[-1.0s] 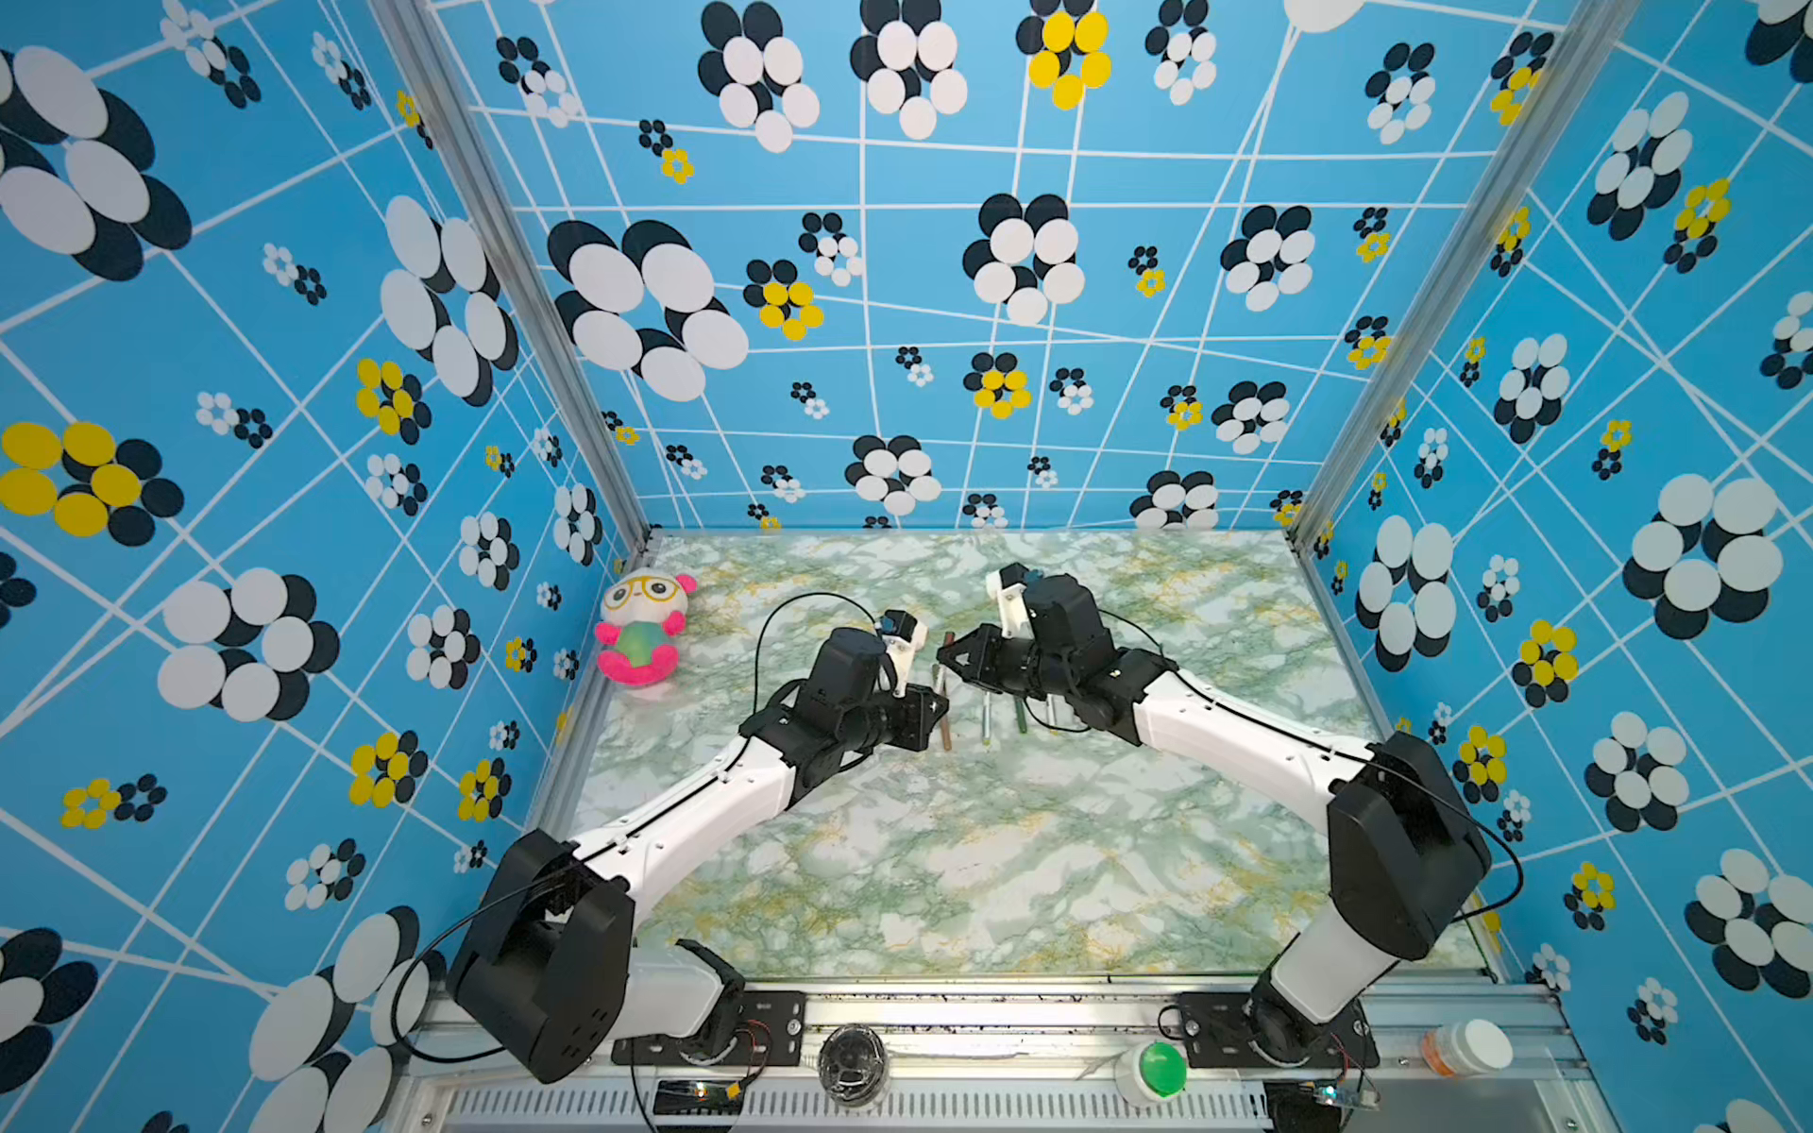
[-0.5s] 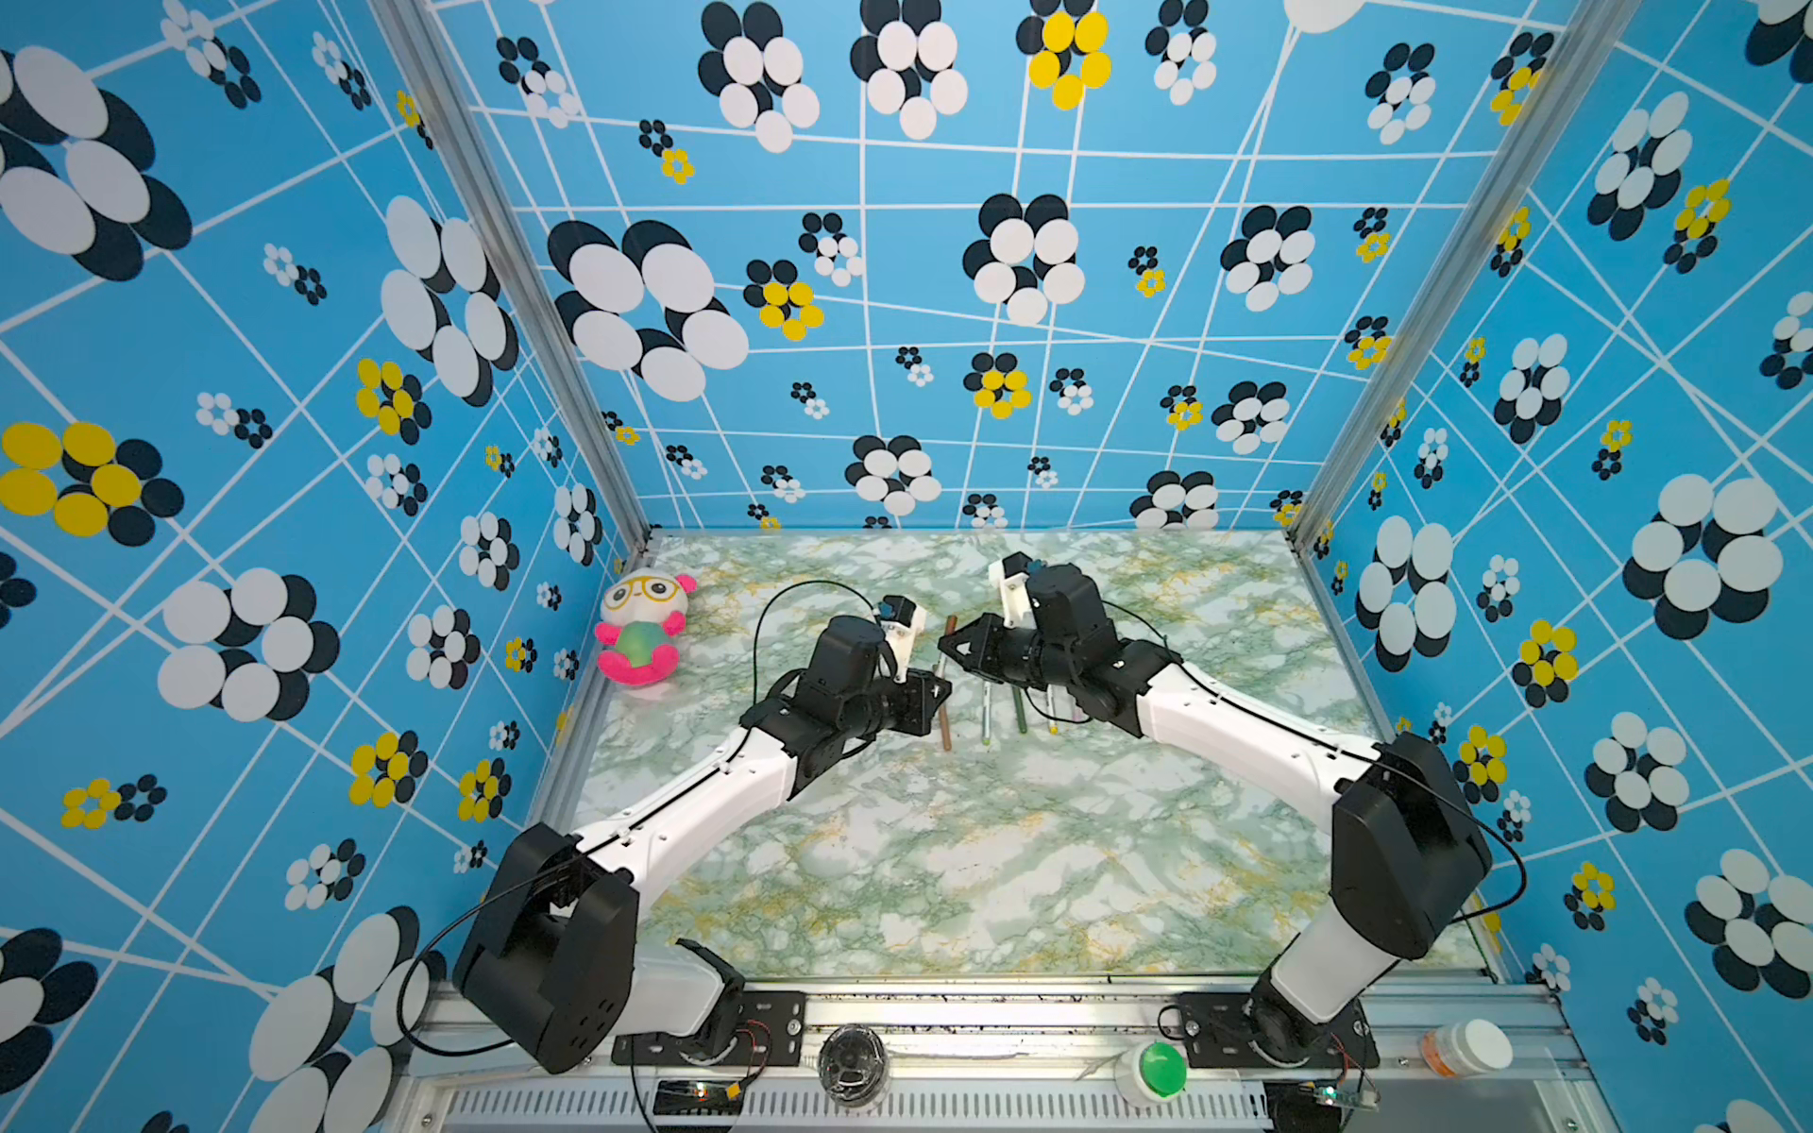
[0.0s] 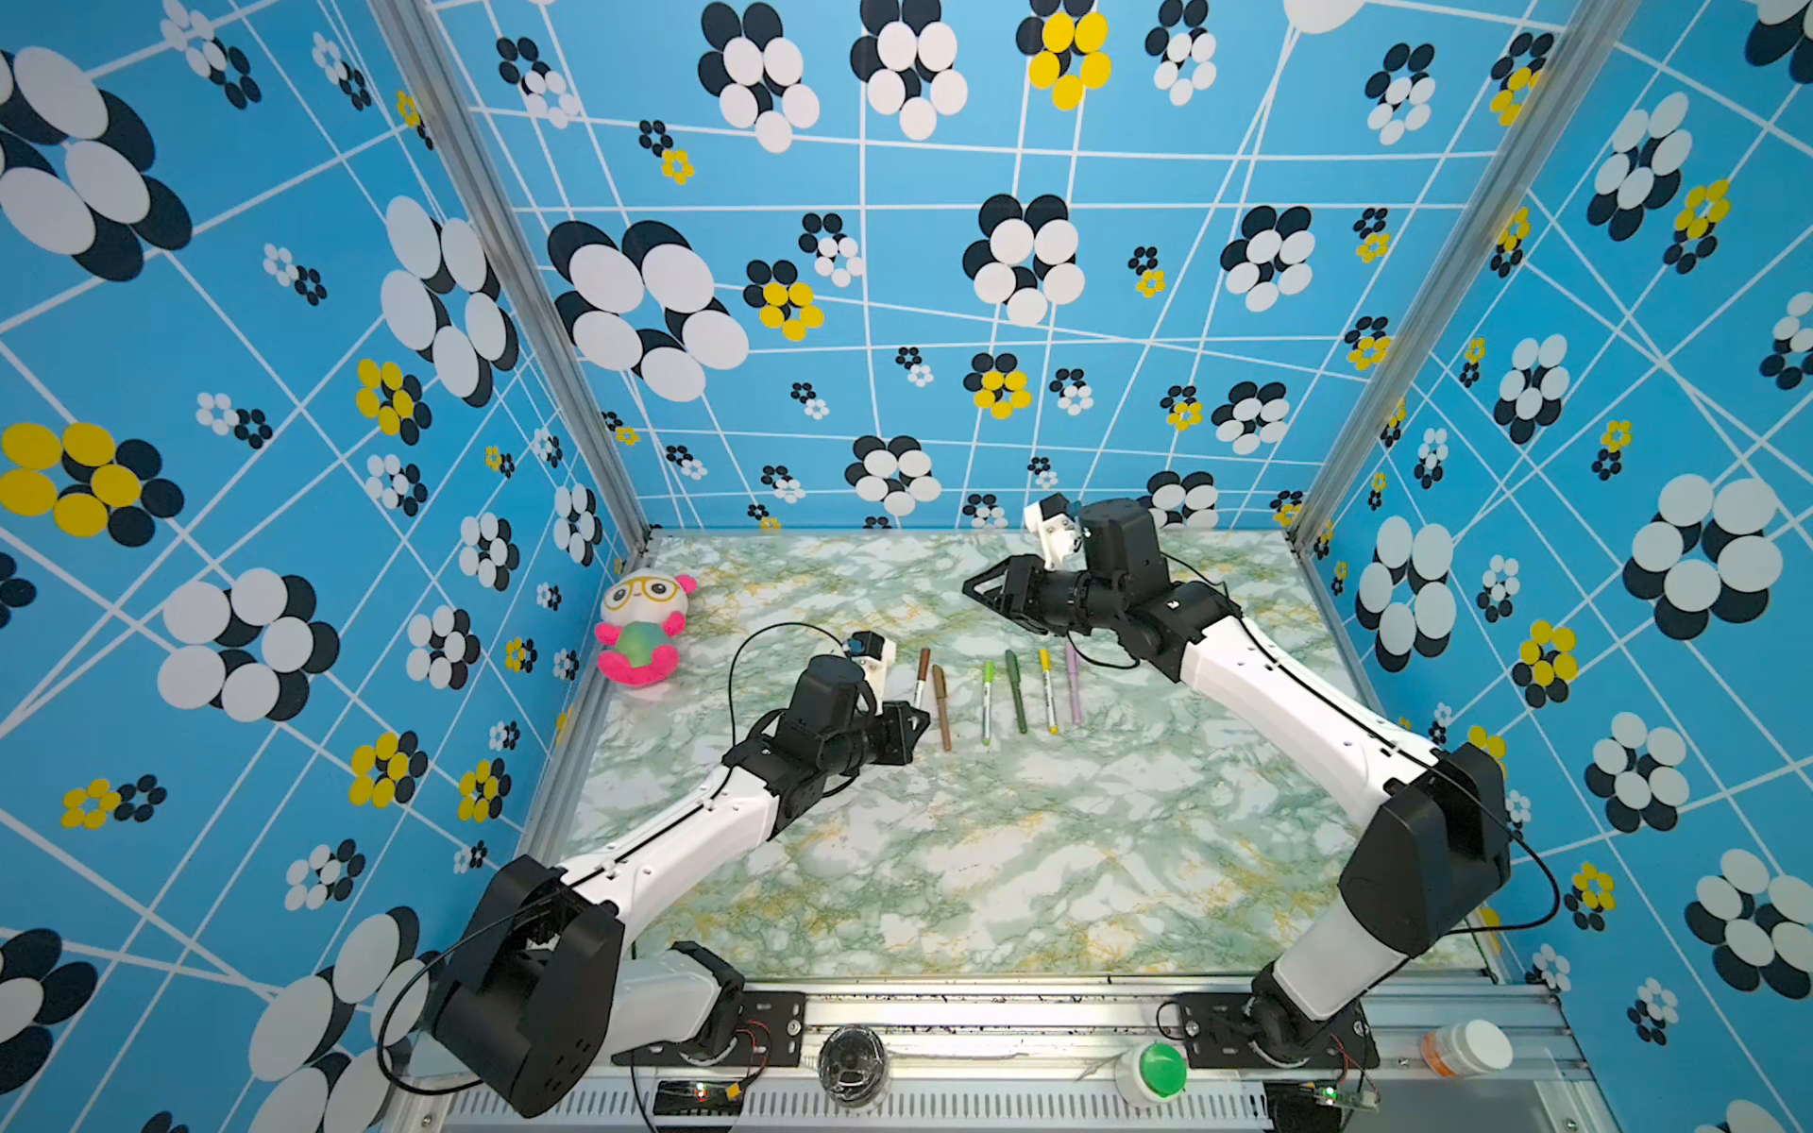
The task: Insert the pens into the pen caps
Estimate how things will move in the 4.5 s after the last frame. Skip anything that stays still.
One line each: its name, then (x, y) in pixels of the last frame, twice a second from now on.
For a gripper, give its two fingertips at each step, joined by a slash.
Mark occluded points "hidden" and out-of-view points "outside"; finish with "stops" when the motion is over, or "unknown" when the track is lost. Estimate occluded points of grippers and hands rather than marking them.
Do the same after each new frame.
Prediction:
robot's left gripper: (922, 719)/(929, 719) (903, 738)/(910, 737) (905, 737)/(912, 736) (910, 730)/(916, 728) (904, 723)/(920, 720) (885, 679)/(924, 672) (711, 632)/(785, 618) (691, 709)/(762, 694) (720, 684)/(788, 681) (728, 676)/(795, 677)
robot's right gripper: (964, 588)/(982, 598) (998, 625)/(1020, 634) (1014, 629)/(1036, 637) (1016, 630)/(1039, 638) (1020, 632)/(1043, 641) (1039, 632)/(1064, 639) (1197, 658)/(1236, 669) (1230, 715)/(1271, 725) (1201, 680)/(1247, 686) (1185, 676)/(1254, 684)

